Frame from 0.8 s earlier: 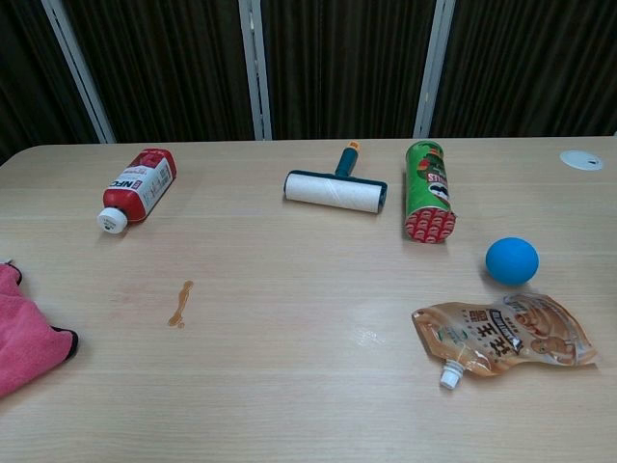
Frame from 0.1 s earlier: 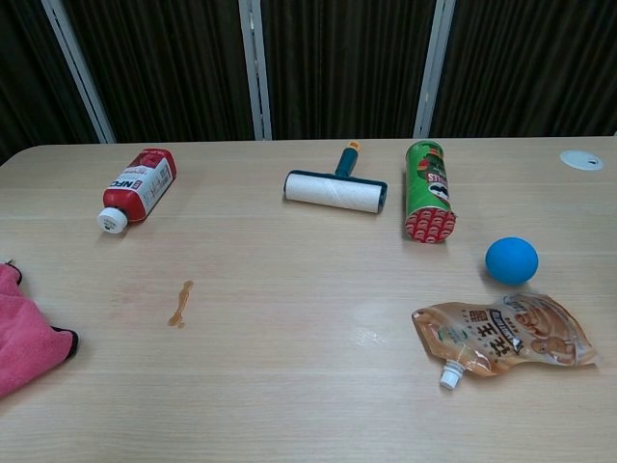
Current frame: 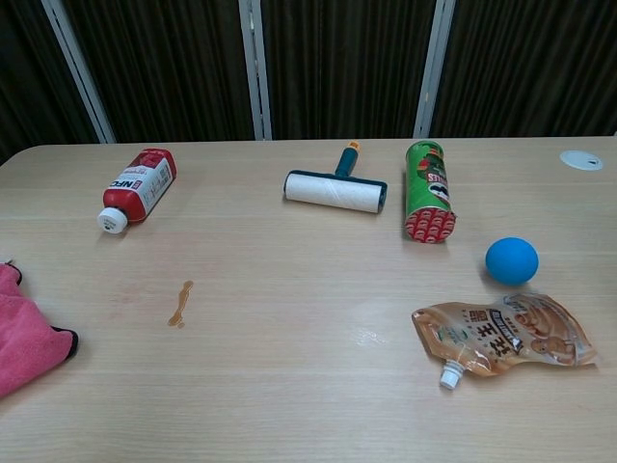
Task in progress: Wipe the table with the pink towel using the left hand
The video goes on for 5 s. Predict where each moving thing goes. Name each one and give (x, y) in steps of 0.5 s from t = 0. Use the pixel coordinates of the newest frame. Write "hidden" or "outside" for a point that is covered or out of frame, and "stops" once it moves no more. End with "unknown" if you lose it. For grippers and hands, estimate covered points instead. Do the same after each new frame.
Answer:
pink towel: (12, 336) (12, 336) (12, 336) (12, 336) (16, 344) (46, 341) (175, 289) (225, 296) (183, 309) (144, 316) (193, 334)
robot's left hand: outside outside outside outside outside (19, 304) (162, 237) (232, 271) (156, 276) (104, 278) (200, 317)

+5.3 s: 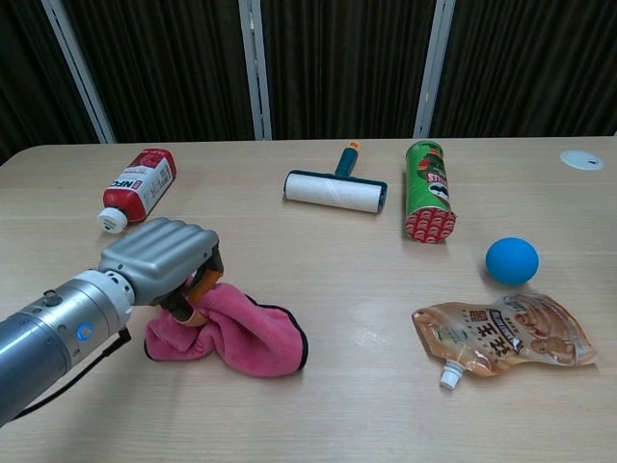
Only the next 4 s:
pink towel: (228, 331) (141, 284) (137, 281) (177, 289) (206, 293) (123, 263) (62, 256) (56, 292) (69, 312)
robot's left hand: (215, 295) (116, 245) (115, 246) (215, 279) (217, 264) (116, 214) (46, 177) (37, 178) outside

